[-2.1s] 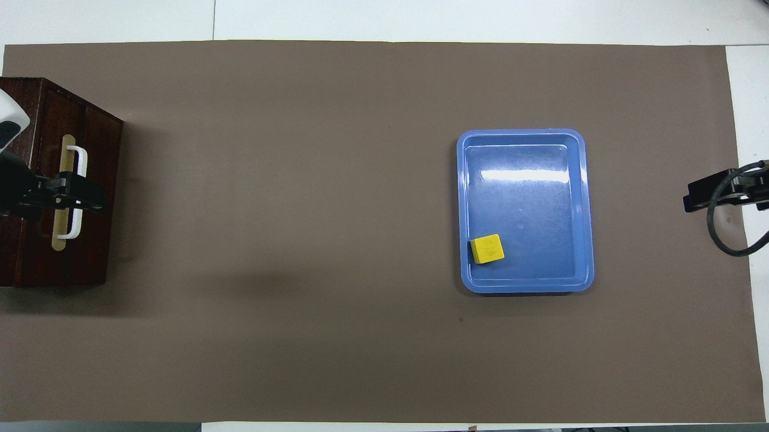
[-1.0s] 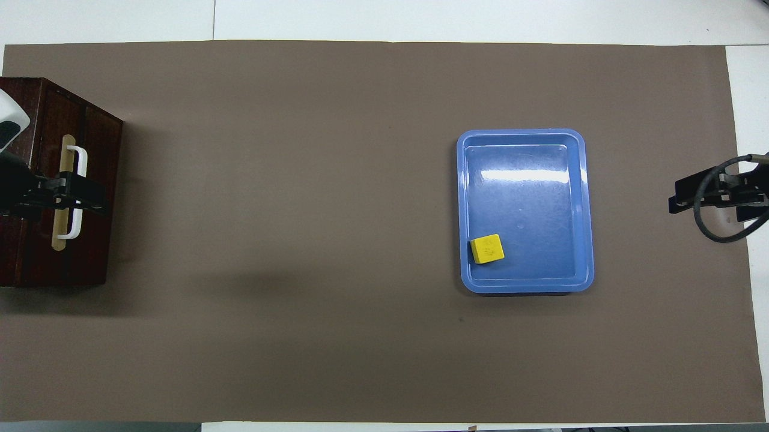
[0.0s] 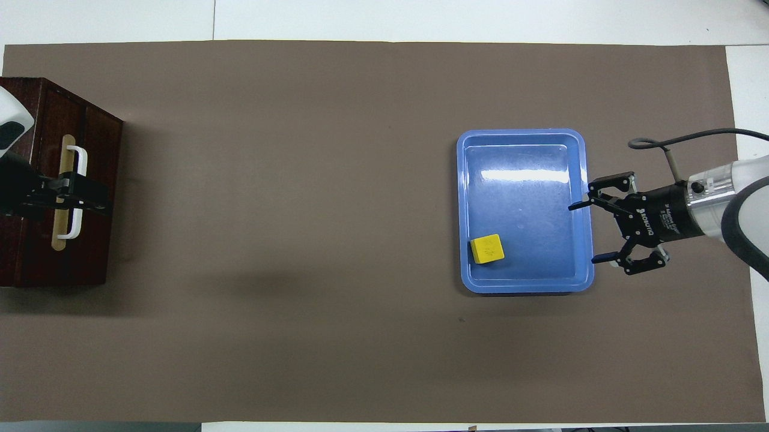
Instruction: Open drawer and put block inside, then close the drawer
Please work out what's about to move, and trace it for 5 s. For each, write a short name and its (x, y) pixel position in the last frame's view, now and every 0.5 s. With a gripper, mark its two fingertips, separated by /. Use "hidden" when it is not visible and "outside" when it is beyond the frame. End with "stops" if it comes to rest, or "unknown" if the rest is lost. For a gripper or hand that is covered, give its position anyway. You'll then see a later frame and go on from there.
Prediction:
yellow block: (487, 248) (487, 248) (487, 248) (487, 248) (487, 248) (487, 248) (488, 235) (490, 197) (480, 176) (463, 175) (463, 176)
wooden drawer with white handle: (22, 187) (22, 187) (22, 187) (22, 187) (22, 187) (22, 187) (22, 187) (23, 187) (38, 186) (62, 186) (78, 186)
robot's left gripper: (107, 207)/(43, 211) (107, 193)/(43, 198) (91, 199)/(20, 192) (113, 197)/(50, 190) (120, 197)/(61, 186) (127, 195)/(70, 183) (127, 194)/(72, 181) (128, 192)/(74, 179) (146, 189)/(93, 174) (174, 189)/(123, 173) (198, 190)/(150, 173)
robot's right gripper: (566, 252)/(551, 204) (524, 258)/(511, 215) (508, 261)/(493, 219) (503, 262)/(487, 221) (501, 263)/(485, 222) (498, 262)/(484, 228) (494, 250)/(486, 226) (496, 210)/(490, 183) (484, 192)/(477, 159) (469, 192)/(462, 158) (469, 193)/(462, 159)

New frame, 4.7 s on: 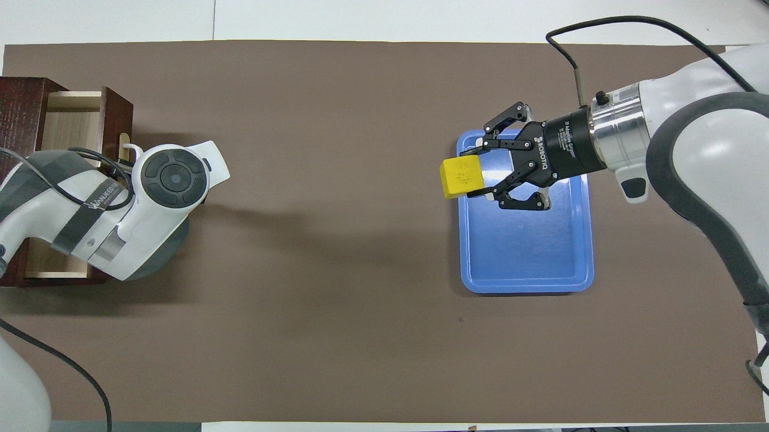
yellow block: (463, 175) (463, 176) (463, 176) (441, 181) (396, 190) (352, 206) (328, 215) stops
wooden drawer with white handle: (70, 186) (81, 185) (90, 185) stops
robot's left gripper: (181, 189)/(131, 173) (203, 191)/(155, 173) (209, 184)/(158, 167) (217, 155)/(157, 154) (240, 136)/(204, 185) (266, 144)/(244, 201) (261, 132)/(246, 190) (260, 149)/(253, 208) (283, 189)/(278, 249) (287, 182)/(287, 242) (310, 186)/(309, 244)
robot's right gripper: (469, 193)/(462, 158) (469, 193)/(463, 159) (469, 194)/(462, 159) (466, 194)/(459, 160) (383, 211)/(381, 178) (344, 223)/(344, 190) (328, 237)/(327, 204) stops

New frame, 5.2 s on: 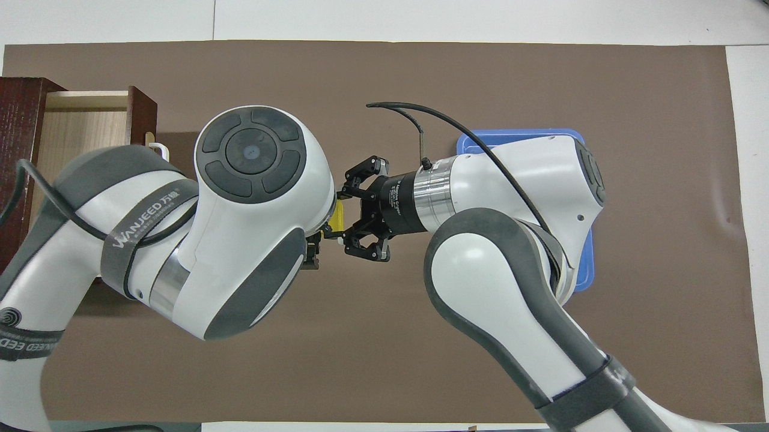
yellow block: (324, 215) (326, 215) (326, 212) (316, 206) (223, 176) (112, 160) (66, 163) (100, 179) (106, 186) stops
robot's left gripper: (312, 186)/(312, 244) (314, 192)/(314, 237) (314, 197)/(314, 231) (305, 189)/(306, 223) (208, 156)/(208, 191) (79, 141)/(74, 175) (73, 150)/(68, 181) (98, 166)/(92, 194) (104, 170)/(99, 198) (100, 164)/(99, 193) (94, 154)/(93, 202)
robot's right gripper: (328, 234)/(328, 200) (328, 234)/(328, 200) (329, 232)/(329, 198) (337, 239)/(340, 181) (450, 193)/(449, 133) (617, 206)/(576, 163) (735, 210)/(666, 212) (750, 212)/(680, 217) (741, 207)/(674, 210) (735, 206)/(668, 207) (734, 205)/(668, 206)

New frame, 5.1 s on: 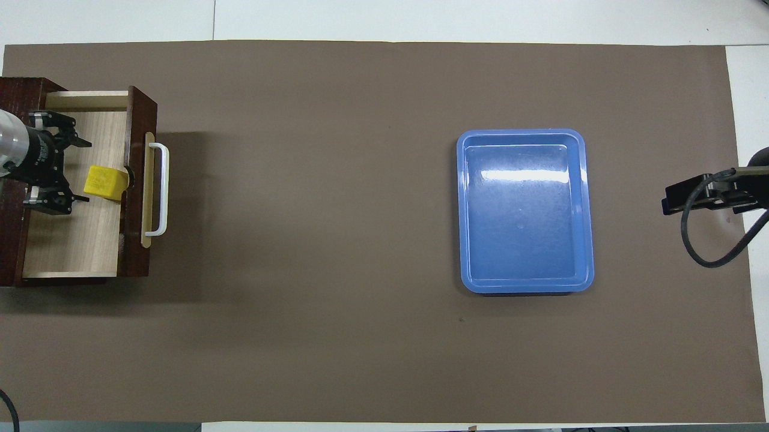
yellow block: (106, 182) (106, 183) (106, 186) hidden (65, 184) hidden hidden hidden hidden hidden hidden
wooden drawer with white handle: (90, 185) (90, 185) (90, 185) (80, 188) (47, 188) (23, 187) stops
robot's left gripper: (83, 146)/(82, 196) (144, 140)/(139, 194) (161, 159)/(156, 209) (131, 160)/(125, 209) (71, 158)/(64, 208) (50, 161)/(43, 211) (41, 130)/(40, 183) (85, 134)/(69, 187) (104, 170)/(47, 203) (95, 203)/(32, 206) (52, 200)/outside

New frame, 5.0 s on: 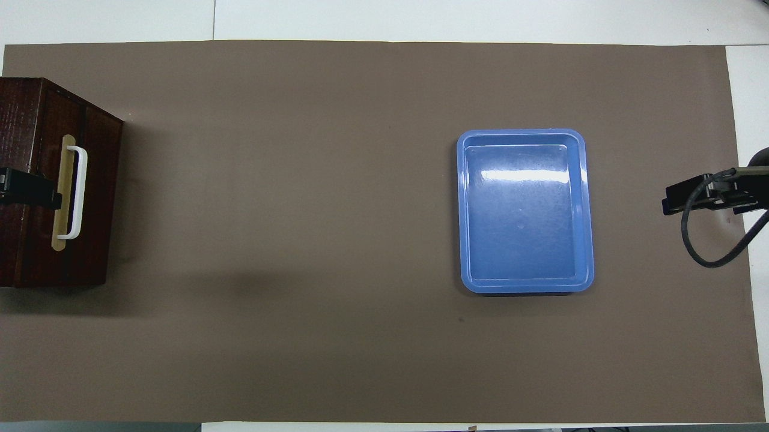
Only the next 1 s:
robot's left gripper: (54, 200)/outside (58, 197)/outside (72, 195)/(6, 197)

